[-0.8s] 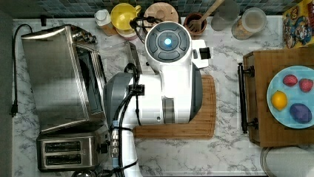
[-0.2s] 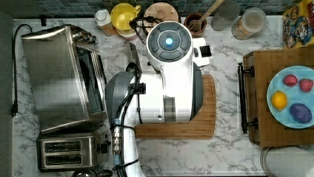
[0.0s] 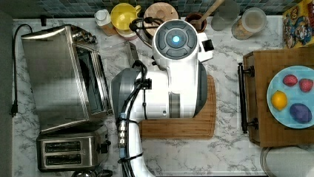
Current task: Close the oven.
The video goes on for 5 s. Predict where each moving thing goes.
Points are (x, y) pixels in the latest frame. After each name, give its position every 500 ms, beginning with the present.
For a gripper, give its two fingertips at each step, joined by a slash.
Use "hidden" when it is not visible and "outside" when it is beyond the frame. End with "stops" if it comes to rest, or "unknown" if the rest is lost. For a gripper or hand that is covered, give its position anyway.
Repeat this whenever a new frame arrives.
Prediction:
gripper: (175, 68)/(170, 66) (167, 65)/(162, 64) (173, 70)/(168, 70) (166, 68)/(162, 68) (154, 71)/(151, 70) (152, 76)/(149, 75) (151, 76)/(148, 75) (148, 79)/(145, 78) (146, 77)/(143, 77) (146, 77)/(143, 77) (141, 77)/(138, 77)

